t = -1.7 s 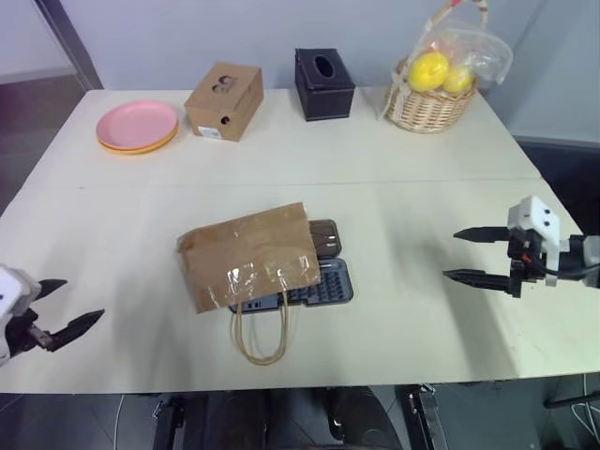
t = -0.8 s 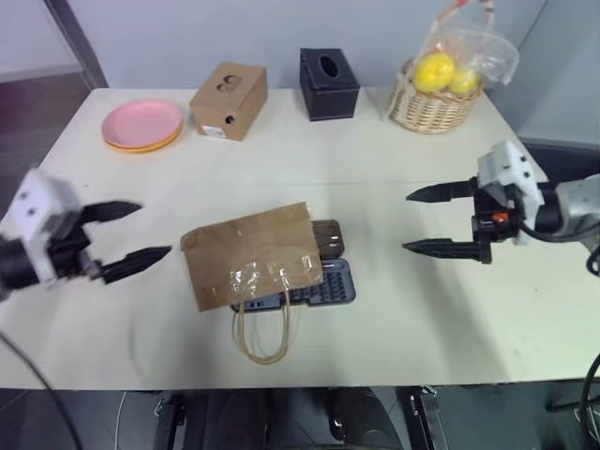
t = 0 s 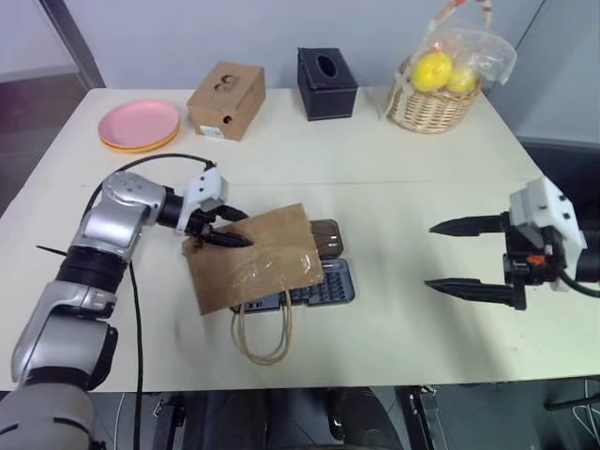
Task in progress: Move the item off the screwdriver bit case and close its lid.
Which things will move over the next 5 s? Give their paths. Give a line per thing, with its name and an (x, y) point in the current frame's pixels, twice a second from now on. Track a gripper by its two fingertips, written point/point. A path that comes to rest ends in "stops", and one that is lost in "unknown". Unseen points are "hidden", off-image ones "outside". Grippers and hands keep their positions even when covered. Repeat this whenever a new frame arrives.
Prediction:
brown paper bag: (254, 262) (159, 258) (121, 249) (154, 239) (122, 224) (47, 216) (50, 238) (52, 251) stops
screwdriver bit case with tinted lid: (289, 268) (267, 269) (249, 271) (241, 274) (241, 274) (241, 274) (241, 274) (241, 274) (241, 274) (241, 274) (246, 272)
left gripper: (249, 217)/(253, 244) (144, 233)/(146, 245) (103, 235)/(103, 238) (140, 223)/(140, 226) (107, 211)/(107, 214) (23, 211)/(23, 220) (12, 230)/(8, 264) (27, 244)/(22, 293) (81, 251)/(77, 298) (136, 259)/(131, 304) (140, 248)/(138, 293)
right gripper: (428, 231)/(424, 282) (413, 227)/(407, 276) (402, 224)/(397, 272) (402, 226)/(397, 273) (403, 227)/(397, 274) (396, 228)/(390, 275) (389, 234)/(382, 281) (367, 242)/(361, 285) (325, 250)/(320, 287) (283, 259)/(279, 290) (302, 267)/(302, 281)

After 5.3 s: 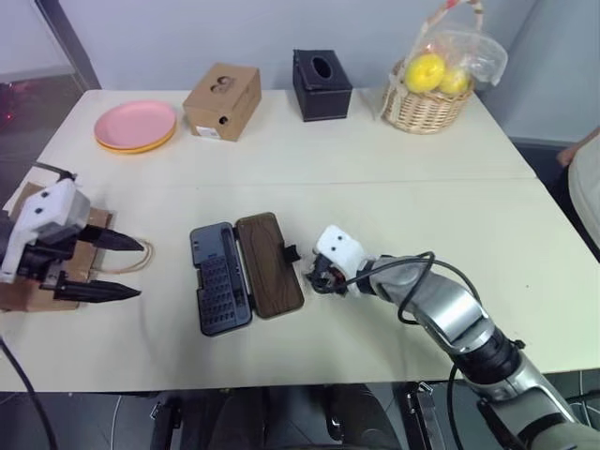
screwdriver bit case with tinted lid: (246, 272) (246, 272) (246, 272) (261, 303) (297, 298) (318, 307) stops
left gripper: (144, 248)/(142, 292) (146, 249)/(142, 293) (146, 249)/(142, 293) (154, 249)/(150, 293) (190, 282)/(181, 328) (215, 297)/(206, 345) (257, 324)/(257, 328) (283, 336)/(282, 339) (279, 337)/(279, 340) stops
right gripper: (308, 264)/(306, 278) (288, 262)/(283, 280) (290, 276)/(291, 288) (307, 278)/(307, 285) (334, 257)/(334, 262) (339, 256)/(340, 261) (337, 257)/(338, 262) (338, 256)/(339, 262) (335, 247)/(336, 270) (337, 260)/(337, 264) (335, 260)/(337, 264)

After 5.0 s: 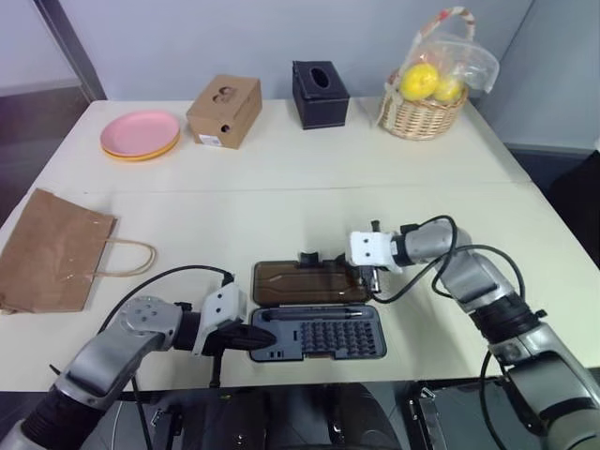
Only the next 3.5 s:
screwdriver bit case with tinted lid: (317, 310) (318, 306) (322, 302) (324, 298) (325, 298) (326, 307) (327, 319) (327, 326)
left gripper: (277, 338)/(277, 342) (279, 337)/(279, 341) (276, 331)/(276, 335) (247, 197)/(247, 201) (284, 253)/(284, 257) (297, 265)/(297, 269) (305, 281)/(304, 285) (315, 274)/(314, 278)
right gripper: (335, 260)/(337, 264) (339, 252)/(341, 256) (349, 250)/(350, 254) (354, 247)/(355, 251) (355, 247)/(356, 251) (361, 288)/(362, 292) (367, 337)/(367, 341) (356, 362)/(356, 367)

